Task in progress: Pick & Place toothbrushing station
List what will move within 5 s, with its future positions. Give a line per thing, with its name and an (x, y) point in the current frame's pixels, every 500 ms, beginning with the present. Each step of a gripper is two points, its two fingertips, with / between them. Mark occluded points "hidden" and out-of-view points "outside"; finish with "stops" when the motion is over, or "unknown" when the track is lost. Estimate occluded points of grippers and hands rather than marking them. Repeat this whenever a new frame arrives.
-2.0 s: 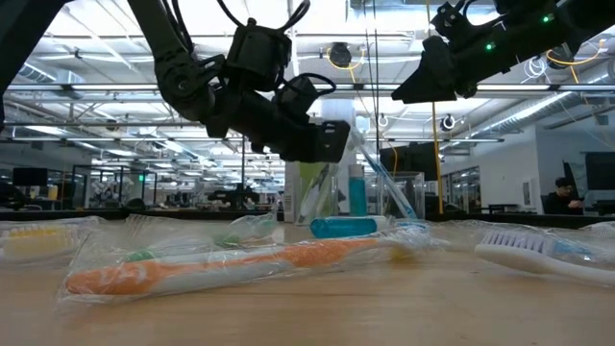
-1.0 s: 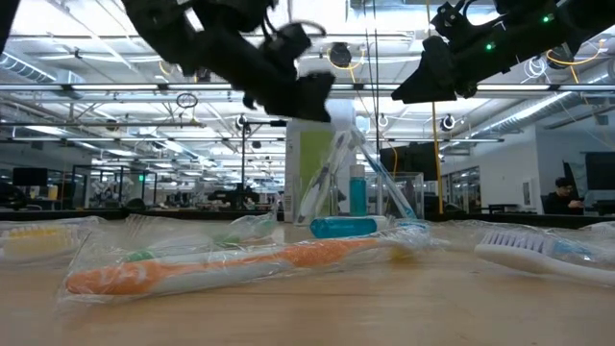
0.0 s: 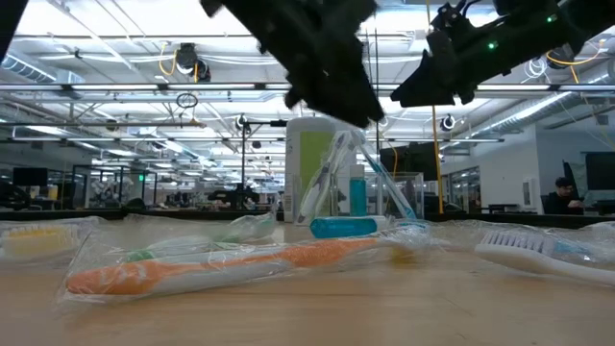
small blue mouthwash bottle: (348, 227) (348, 227) (348, 227) (349, 227) (355, 225) (359, 223) (363, 221) (385, 198) (412, 169) (421, 161) (422, 161)
robot's left gripper: (368, 125)/(380, 119) (358, 189)/(371, 189) (352, 210)/(363, 211) (351, 212)/(367, 211) (350, 225)/(366, 227) (348, 227)/(359, 229) (359, 223)/(368, 223) (393, 202)/(403, 198) (415, 170)/(424, 160) (425, 158)/(434, 147) (425, 158)/(435, 146)
robot's right gripper: (394, 98)/(403, 104) (395, 99)/(403, 106) (395, 99)/(403, 106) (395, 99)/(403, 106) (394, 97)/(402, 104) (414, 71)/(401, 91) (461, 125)/(441, 145) (467, 147)/(445, 164) (459, 136)/(433, 143) (462, 138)/(435, 143) (455, 139)/(439, 142)

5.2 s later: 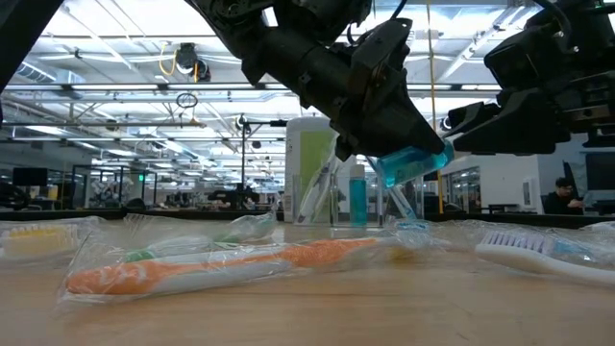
small blue mouthwash bottle: (422, 161) (422, 161) (424, 161) (392, 127) (359, 114) (367, 131) (372, 157) (368, 183) (363, 198) stops
robot's left gripper: (426, 157)/(436, 145) (426, 157)/(436, 146) (411, 157)/(426, 138) (277, 64)/(281, 48) (227, 91)/(224, 80) (222, 109)/(211, 98) (228, 101)/(218, 88) stops
robot's right gripper: (454, 139)/(440, 142) (453, 139)/(440, 142) (455, 139)/(442, 143) (428, 100)/(420, 108) (382, 105)/(378, 109) (394, 102)/(386, 102) (391, 140)/(383, 138) (387, 162)/(377, 158) (367, 152)/(357, 146) (358, 132)/(348, 128) (371, 101)/(363, 115)

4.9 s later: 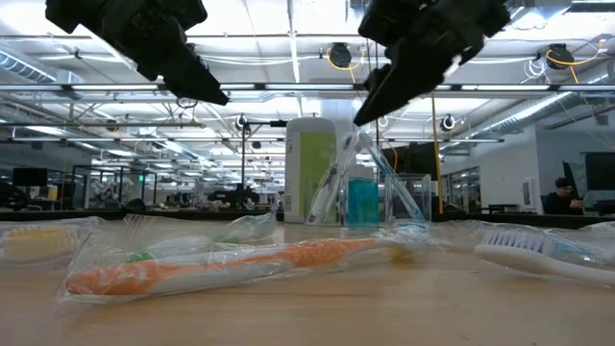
wrapped blue toothbrush: (607, 231) (607, 231) (607, 231) (607, 231) (603, 231) (599, 235) (535, 178) (421, 97) (396, 119) (394, 167) (395, 174)
robot's left gripper: (228, 102)/(218, 88) (231, 99)/(224, 83) (230, 99)/(223, 82) (230, 98)/(222, 81) (229, 98)/(221, 81) (230, 98)/(222, 81) (230, 98)/(222, 81) (230, 97)/(222, 80) stops
robot's right gripper: (370, 108)/(361, 117) (449, 139)/(439, 152) (586, 169)/(601, 169) outside outside (608, 236)/(610, 236) (515, 188)/(515, 189) (390, 60)/(391, 61) (389, 123)/(389, 124) (389, 158)/(390, 158) (390, 170)/(394, 171)

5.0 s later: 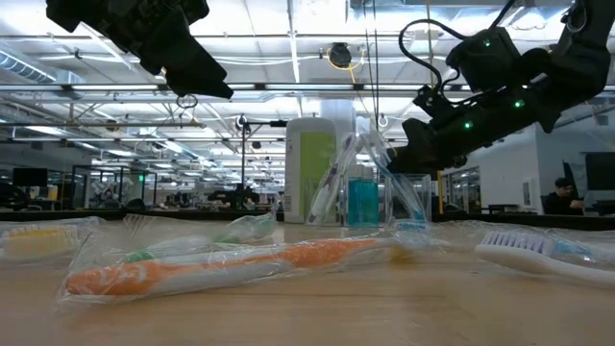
wrapped white and purple toothbrush: (46, 227) (46, 227) (46, 227) (46, 227) (46, 227) (47, 227) (51, 227) (119, 192) (274, 52) (298, 98) (318, 139)
robot's left gripper: (232, 94)/(225, 76) (232, 94)/(225, 76) (219, 87)/(211, 56) (126, 191)/(122, 166) (50, 229)/(51, 216) (24, 251)/(5, 249) (32, 249)/(25, 250) (136, 205)/(136, 205) (294, 29)/(296, 27) (318, 49)/(318, 49) (327, 112)/(328, 111)
robot's right gripper: (390, 170)/(394, 171) (387, 136)/(395, 139) (386, 77)/(385, 85) (386, 62)/(384, 70) stops

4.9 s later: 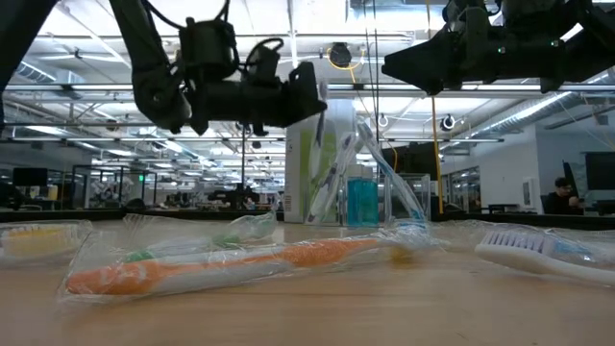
wrapped white and purple toothbrush: (318, 135) (320, 157) (319, 167) stops
wrapped orange toothbrush: (240, 265) (240, 265) (240, 265) (240, 265) (240, 265) (240, 265) (240, 265) (240, 265) (244, 264) (253, 262) (255, 237)
robot's left gripper: (326, 105)/(327, 104) (326, 140)/(329, 139) (324, 148)/(327, 147) (321, 156)/(326, 154) (314, 127)/(326, 121) (285, 109)/(294, 103) (276, 123)/(284, 120) (277, 127)/(284, 119) (253, 145)/(259, 133) stops
robot's right gripper: (386, 61)/(384, 70) (386, 61)/(384, 70) (386, 62)/(384, 71) (386, 64)/(384, 73) (386, 66)/(384, 76) (388, 60)/(383, 73) (383, 78)/(375, 95) (402, 154)/(393, 166) (397, 155)/(374, 167) (410, 233)/(379, 226) (381, 226)/(373, 224)

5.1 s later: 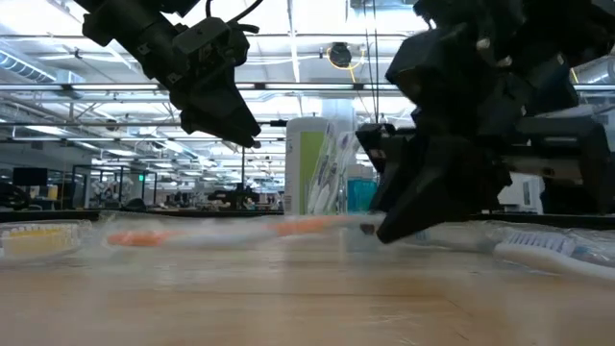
wrapped orange toothbrush: (255, 231) (322, 117) (357, 62) (351, 112) (330, 117) (305, 111) (305, 105) (305, 99) (305, 90) (299, 84) (297, 81)
robot's left gripper: (253, 144)/(258, 133) (253, 144)/(258, 133) (264, 138)/(271, 129) (301, 95)/(305, 74) (312, 116)/(314, 96) (308, 125)/(310, 106) (305, 129)/(306, 121) (306, 127)/(306, 125) (318, 102)/(318, 102) (315, 97)/(316, 96) (316, 95)/(316, 94)
robot's right gripper: (379, 217)/(370, 215) (397, 103)/(392, 100) (409, 58)/(406, 54) (417, 112)/(412, 107) (367, 108)/(363, 101) (360, 101)/(357, 94) (356, 92)/(353, 84) (355, 88)/(351, 72) (345, 79)/(351, 91) (326, 72)/(332, 88) (324, 62)/(328, 78)

